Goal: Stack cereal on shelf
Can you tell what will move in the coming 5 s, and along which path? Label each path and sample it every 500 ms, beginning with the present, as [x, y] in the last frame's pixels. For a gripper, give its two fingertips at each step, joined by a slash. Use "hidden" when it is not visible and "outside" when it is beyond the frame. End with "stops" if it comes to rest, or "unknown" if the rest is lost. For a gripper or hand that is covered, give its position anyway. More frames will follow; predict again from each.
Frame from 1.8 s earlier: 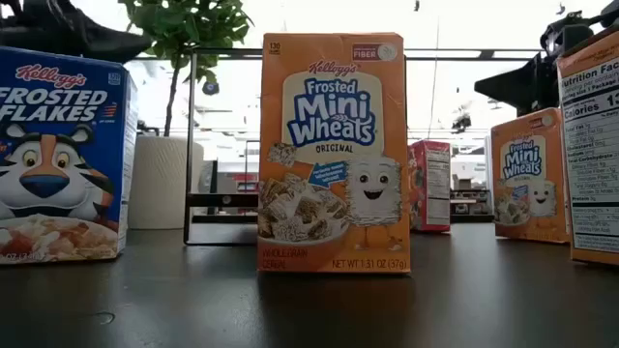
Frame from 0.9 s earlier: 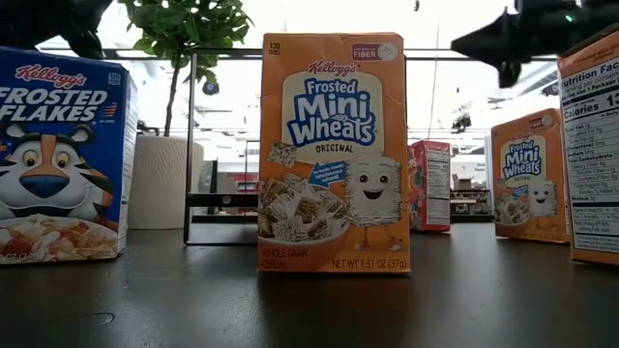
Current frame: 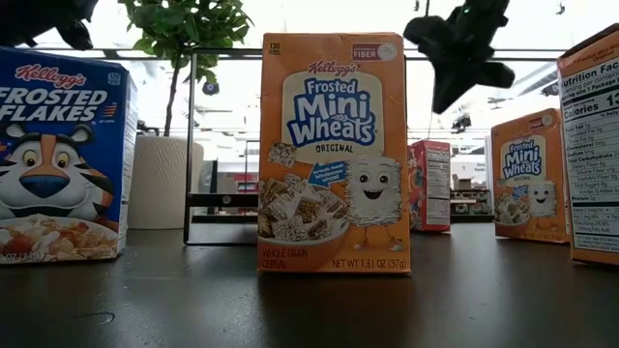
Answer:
red cereal box: [427, 187] [427, 187] [426, 189] [426, 188] [427, 188] [424, 181] [399, 129] hidden hidden hidden hidden
right gripper: [434, 111]/[439, 113] [420, 132]/[441, 136] [411, 144]/[439, 147] [410, 143]/[438, 146] [410, 145]/[436, 147] [410, 141]/[431, 141] [397, 94]/[415, 98] [361, 73]/[376, 78] [341, 90]/[356, 94] [327, 112]/[341, 114] [324, 116]/[339, 118]

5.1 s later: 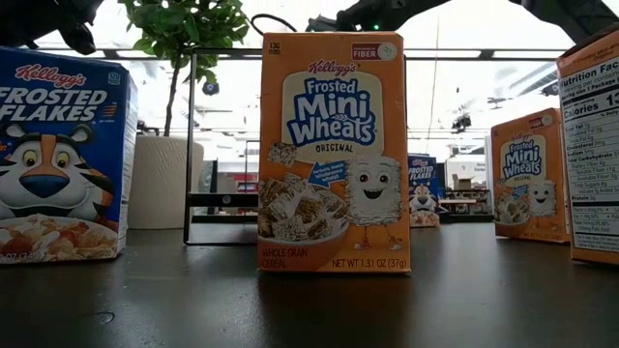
right gripper: [324, 116]/[339, 118] [329, 104]/[343, 106] [337, 106]/[351, 108] [343, 126]/[358, 130] [343, 127]/[358, 131] [343, 126]/[358, 130] [339, 135]/[354, 139] [339, 130]/[353, 134] [343, 112]/[358, 116] [343, 121]/[358, 125] [343, 117]/[358, 121]

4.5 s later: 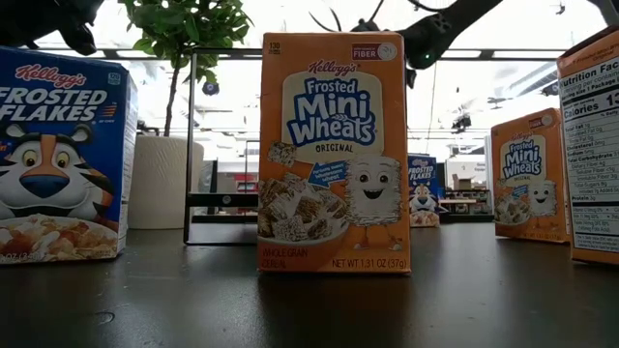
right gripper: [343, 121]/[358, 125] [343, 117]/[358, 121] [343, 114]/[358, 117] [340, 125]/[355, 129] [332, 139]/[346, 143] [326, 146]/[340, 150] [324, 148]/[339, 152] [323, 148]/[340, 152] [320, 148]/[342, 152] [319, 148]/[342, 152] [323, 138]/[347, 141]

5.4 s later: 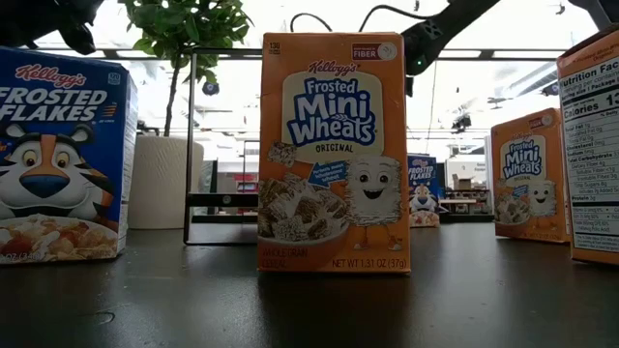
right gripper: [327, 128]/[351, 131] [323, 135]/[347, 138] [319, 140]/[343, 144] [319, 139]/[340, 143] [315, 135]/[334, 139] [301, 144]/[321, 148] [288, 147]/[307, 151] [284, 147]/[304, 151] [281, 143]/[304, 147] [289, 130]/[311, 133] [293, 116]/[313, 120]

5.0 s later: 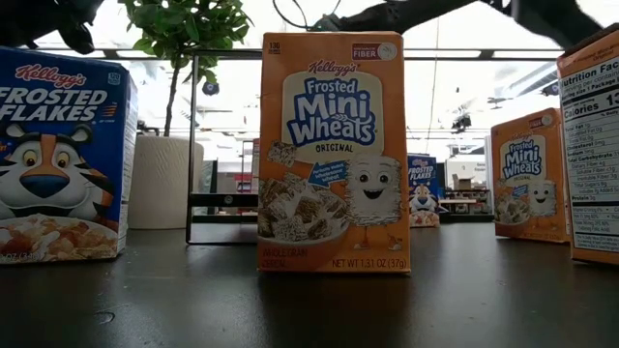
right gripper: [293, 116]/[313, 120] [285, 131]/[302, 135] [279, 137]/[295, 141] [280, 131]/[296, 135] [281, 129]/[296, 133] [278, 131]/[294, 135] [276, 133]/[291, 136] [273, 137]/[288, 141] [272, 144]/[287, 148] [274, 153]/[289, 157] [273, 155]/[289, 159]

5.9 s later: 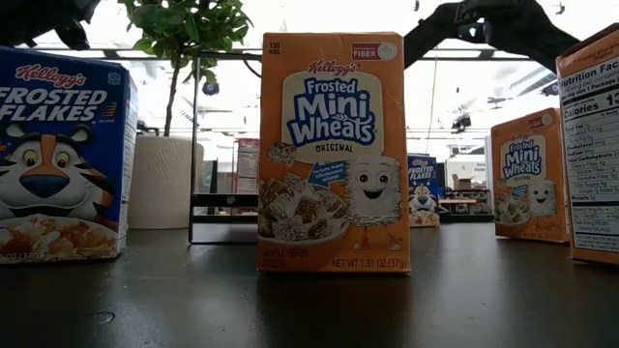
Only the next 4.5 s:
right gripper: [273, 159]/[288, 163] [297, 141]/[312, 145] [339, 138]/[348, 139] [384, 138]/[385, 137] [413, 141]/[409, 138] [414, 148]/[411, 145] [415, 155]/[412, 151] [417, 157]/[414, 153] [420, 156]/[416, 152] [426, 162]/[421, 155]

